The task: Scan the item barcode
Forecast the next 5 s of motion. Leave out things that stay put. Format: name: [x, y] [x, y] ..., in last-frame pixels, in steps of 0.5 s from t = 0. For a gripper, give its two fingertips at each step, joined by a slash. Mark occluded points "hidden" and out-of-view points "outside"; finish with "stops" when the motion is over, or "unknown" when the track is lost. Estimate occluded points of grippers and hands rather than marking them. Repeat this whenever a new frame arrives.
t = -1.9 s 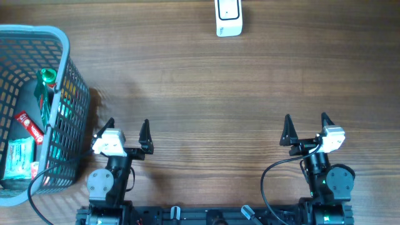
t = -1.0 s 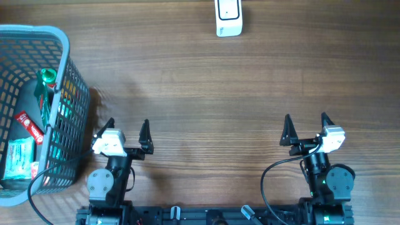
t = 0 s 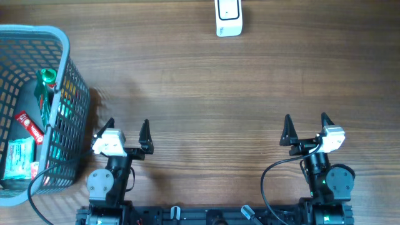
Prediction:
robot's left gripper: [113, 119]/[145, 121] [113, 119]/[145, 121] [113, 119]/[145, 120] [119, 116]/[151, 121] [110, 99]/[148, 111] [97, 89]/[138, 97] [15, 98]/[71, 86] outside/[13, 91] [11, 133]/[40, 106] [30, 132]/[56, 107] [38, 124]/[59, 102]

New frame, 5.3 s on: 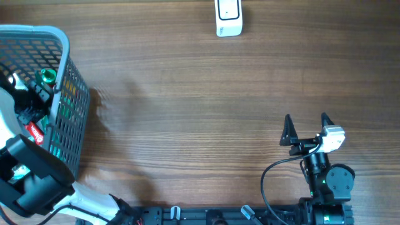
green 3M gloves pack: [44, 100] [30, 117] [14, 134] [56, 94] [100, 91] [141, 86] [177, 103] [182, 114] [179, 117] [177, 121] [177, 121]
robot's left gripper: [48, 112]/[55, 104] [28, 115]/[28, 115] outside [72, 100]/[72, 100] [100, 98]/[100, 98] [149, 79]/[149, 79] [189, 92]/[189, 92] [197, 102]/[199, 102] [182, 102]/[212, 108] [28, 57]/[69, 32] [18, 110]/[41, 80]

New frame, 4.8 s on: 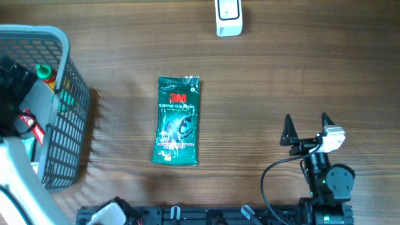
small jar with green lid: [64, 102] [64, 102] [64, 102] hidden hidden [56, 93] [130, 100] [205, 106] [218, 108] stops
robot's left gripper: outside/[19, 70] [38, 114]/[58, 87] [50, 117]/[69, 92] [59, 118]/[78, 94] [61, 121]/[72, 107] [44, 78]/[59, 63] [171, 75]/[190, 71] [212, 106]/[230, 105] [184, 65]/[218, 59] outside/[29, 46] [4, 88]/[32, 60]

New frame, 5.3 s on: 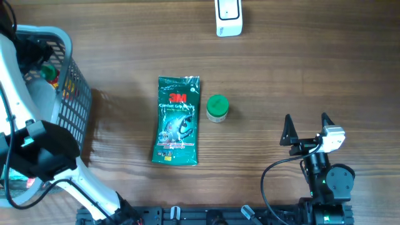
small jar with green lid: [217, 108] [217, 108] [217, 108] [217, 108] [217, 108] [217, 108] [209, 108] [202, 109] stops
red and yellow sauce bottle with green cap: [59, 81] [50, 78] [41, 74] [24, 40] [186, 41] [246, 77] [237, 86] [229, 94] [227, 98] stops
robot's left gripper: [20, 87]/[46, 61] [43, 92]/[61, 73] [47, 87]/[55, 78] [6, 51]/[17, 37] [166, 38]/[181, 34] [237, 70]/[250, 70] [219, 95]/[233, 97] [223, 85]/[239, 87] [221, 85]/[241, 87] [129, 29]/[174, 26] outside/[12, 75]

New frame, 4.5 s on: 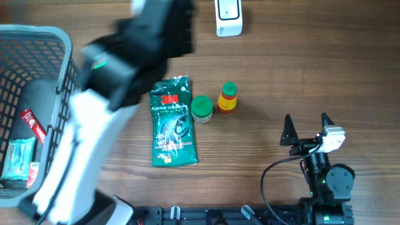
red stick sachet: [34, 126] [34, 126] [34, 126] [34, 126] hidden [22, 115] [72, 92] [195, 79] [258, 93] [263, 106] [260, 116]
robot's left gripper: [129, 29]/[174, 26] outside/[12, 75] [17, 135]/[35, 103] [30, 137]/[46, 108] [31, 142]/[38, 129] [33, 118]/[33, 118] [37, 53]/[37, 53] [199, 81]/[199, 82] [264, 95]/[264, 95] [267, 108]/[267, 108] [262, 118]/[262, 118]

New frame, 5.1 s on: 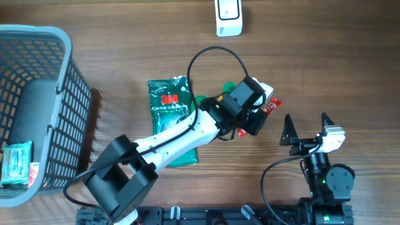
red stick sachet: [259, 118] [260, 128] [261, 136] stops
small red and white packet: [36, 174] [36, 174] [36, 174] [36, 174] [36, 174] hidden hidden hidden hidden hidden [47, 88]
robot's left gripper: [261, 119]/[262, 119] [254, 127]/[258, 129] [251, 131]/[255, 133] [218, 148]/[220, 149] [65, 72]/[107, 58] outside/[7, 91] [34, 166]/[40, 137] [34, 178]/[36, 156] [40, 176]/[40, 176] outside [46, 83]/[46, 83]

